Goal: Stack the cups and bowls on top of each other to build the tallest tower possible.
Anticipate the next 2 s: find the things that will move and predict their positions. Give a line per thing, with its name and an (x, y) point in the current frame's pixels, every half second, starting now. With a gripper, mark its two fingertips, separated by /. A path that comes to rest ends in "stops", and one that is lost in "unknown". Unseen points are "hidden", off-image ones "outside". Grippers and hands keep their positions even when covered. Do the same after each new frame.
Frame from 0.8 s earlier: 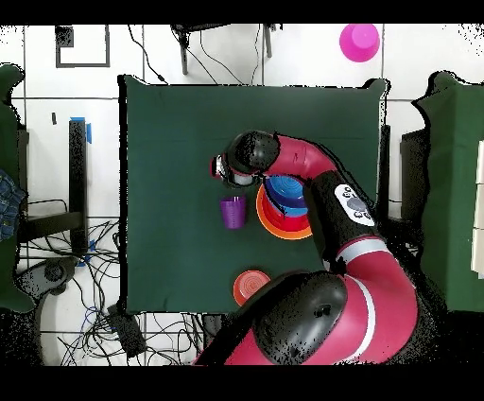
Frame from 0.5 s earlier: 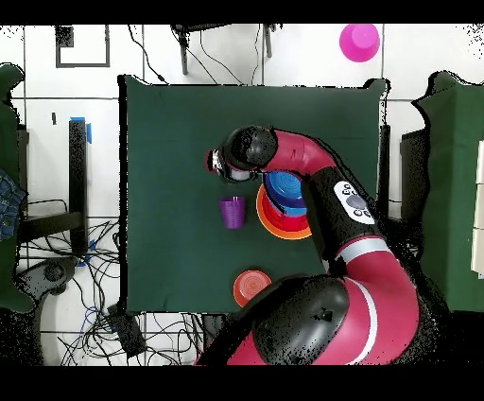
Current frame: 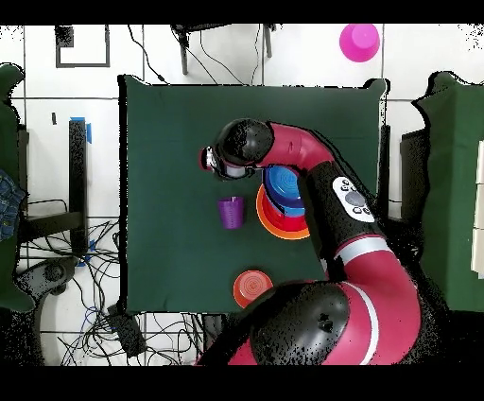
purple cup: (232, 213) (232, 213) (232, 213) (233, 214) (237, 222)
gripper: (206, 165)/(220, 166) (205, 169)/(219, 170) (203, 187)/(217, 186) (208, 208)/(222, 207) (221, 221)/(234, 220)

